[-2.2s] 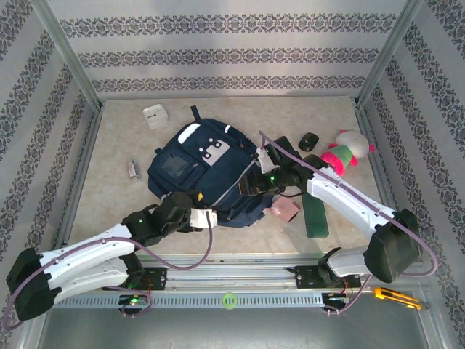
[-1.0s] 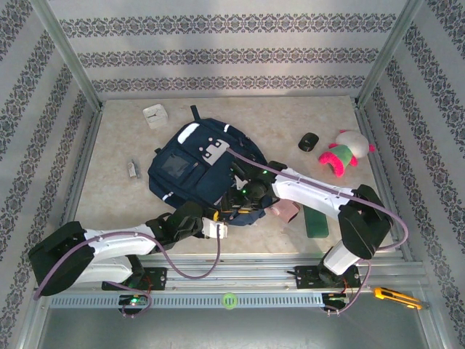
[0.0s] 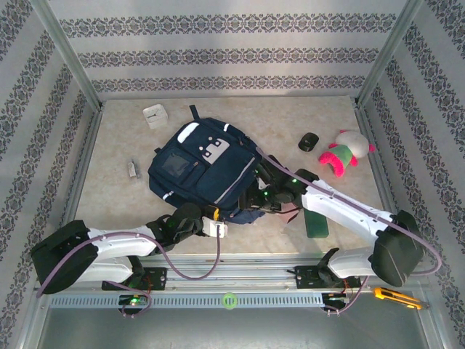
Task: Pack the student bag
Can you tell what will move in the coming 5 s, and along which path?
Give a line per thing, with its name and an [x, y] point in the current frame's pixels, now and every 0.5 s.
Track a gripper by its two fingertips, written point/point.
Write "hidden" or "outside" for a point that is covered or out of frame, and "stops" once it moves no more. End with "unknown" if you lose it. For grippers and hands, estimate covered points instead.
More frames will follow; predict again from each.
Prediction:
robot's left gripper: [217, 210]/[217, 210] [216, 209]/[216, 209] [216, 209]/[216, 209] [215, 208]/[215, 208] [215, 208]/[215, 208] [215, 208]/[215, 208] [217, 206]/[217, 206] [217, 204]/[217, 204] [216, 200]/[216, 200] [216, 188]/[224, 210] [228, 197]/[232, 209]
robot's right gripper: [242, 206]/[256, 208] [227, 207]/[240, 208] [229, 214]/[232, 214] [235, 209]/[246, 210] [223, 206]/[236, 208] [227, 209]/[230, 209] [237, 205]/[238, 205] [240, 201]/[240, 201] [250, 193]/[250, 193] [252, 193]/[252, 193] [245, 198]/[245, 198]

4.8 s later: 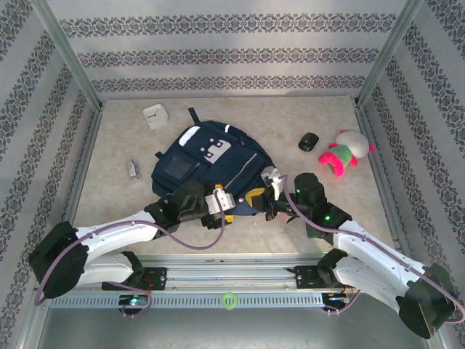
navy blue backpack: [211, 168] [211, 169] [205, 171] [201, 173] stops
robot's left gripper: [224, 192]/[231, 215] [226, 198]/[226, 199] [211, 206]/[212, 208] [212, 207]/[212, 209] [213, 209]/[213, 210] [214, 209]/[214, 210] [214, 208]/[215, 209] [219, 205]/[219, 207] [223, 206]/[223, 208] stops
robot's right gripper: [247, 196]/[247, 196] [253, 193]/[253, 193] [252, 192]/[256, 189] [235, 199]/[242, 198] [226, 205]/[232, 204] [224, 208]/[227, 207] [225, 212]/[231, 209] [233, 204]/[242, 199] [233, 202]/[243, 198] [229, 202]/[237, 198] [238, 197]/[238, 197]

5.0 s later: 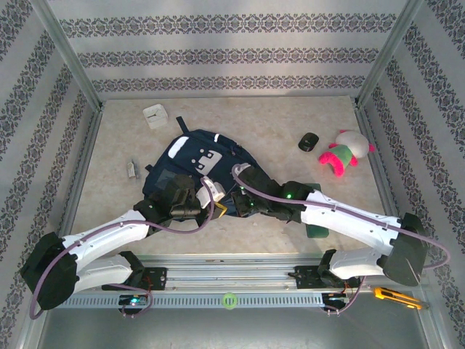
navy blue backpack: [203, 174] [197, 178] [196, 182] [194, 182] [191, 184] [190, 185] [190, 186] [190, 186] [188, 188] stops
robot's left gripper: [224, 206]/[224, 207] [212, 205]/[214, 211] [221, 203]/[229, 223] [223, 219]/[223, 219] [204, 213]/[208, 231] [223, 219]/[224, 221] [222, 223]/[222, 223] [222, 221]/[222, 222] [203, 219]/[206, 230] [213, 207]/[221, 228] [212, 208]/[212, 208]
robot's right gripper: [238, 197]/[238, 197] [247, 203]/[247, 203] [239, 221]/[239, 221] [245, 214]/[245, 214] [235, 222]/[235, 222] [237, 220]/[237, 220] [233, 223]/[234, 222] [234, 220]/[234, 220] [245, 211]/[245, 211] [241, 215]/[245, 214] [244, 215]/[249, 211]

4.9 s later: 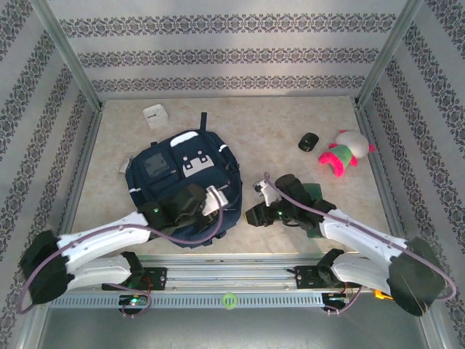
navy blue backpack: [185, 188] [186, 189] [186, 189] [186, 190] [185, 189] [185, 191] [184, 193] [186, 193] [190, 192] [195, 191] [197, 190]
robot's left gripper: [214, 208]/[214, 208] [214, 208]/[214, 208] [215, 209]/[215, 209] [216, 210]/[216, 210] [216, 208]/[216, 208] [208, 205]/[212, 214] [212, 195]/[225, 212] [211, 208]/[212, 210] [208, 209]/[209, 211] [225, 194]/[228, 209] [206, 182]/[215, 207]
robot's right gripper: [244, 216]/[249, 213] [237, 222]/[240, 211] [229, 216]/[232, 203] [228, 213]/[229, 208] [231, 204]/[231, 204] [238, 199]/[238, 199] [235, 204]/[235, 204] [242, 189]/[242, 189] [239, 180]/[239, 180] [257, 174]/[268, 170] [239, 194]/[249, 189]

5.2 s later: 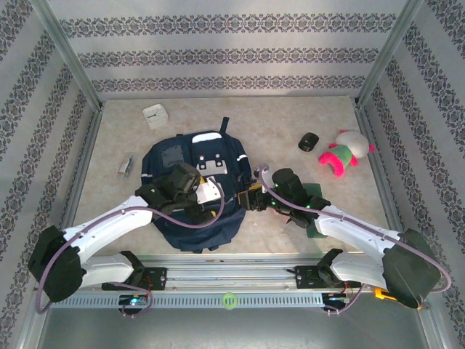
navy blue backpack: [197, 190] [196, 190] [196, 190] [197, 190] [197, 190] [197, 189] [195, 191] [193, 198] stops
robot's left gripper: [205, 186]/[213, 212] [207, 193]/[210, 220] [207, 202]/[207, 202] [207, 196]/[207, 196] [209, 189]/[213, 199] [215, 184]/[225, 205] [220, 195]/[220, 195] [206, 204]/[206, 205] [207, 205]/[207, 206] [208, 203]/[208, 204] [208, 201]/[208, 202]
robot's right gripper: [239, 195]/[249, 190] [233, 199]/[243, 195] [235, 200]/[246, 196] [226, 192]/[234, 198] [230, 194]/[230, 194] [230, 193]/[230, 193] [230, 184]/[235, 187] [242, 183]/[249, 174] [239, 192]/[238, 180] [238, 199]/[236, 190] [232, 189]/[233, 184]

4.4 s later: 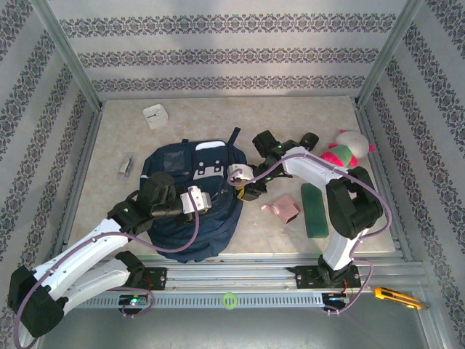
navy blue backpack: [193, 199] [194, 197] [196, 196] [196, 190] [196, 188] stops
robot's left gripper: [207, 204]/[208, 204] [208, 201]/[208, 202] [207, 197]/[208, 197] [208, 187]/[209, 188] [209, 185]/[209, 185] [212, 185]/[212, 185] [212, 185]/[212, 185] [211, 180]/[212, 181] [214, 184]/[214, 184] stops
robot's right gripper: [239, 198]/[237, 190] [232, 192]/[233, 185] [235, 181]/[235, 181] [236, 181]/[236, 181] [232, 195]/[232, 195] [230, 195]/[231, 194] [230, 197]/[230, 196] [225, 201]/[225, 201] [239, 189]/[242, 183] [232, 201]/[233, 193] [233, 200]/[233, 199]

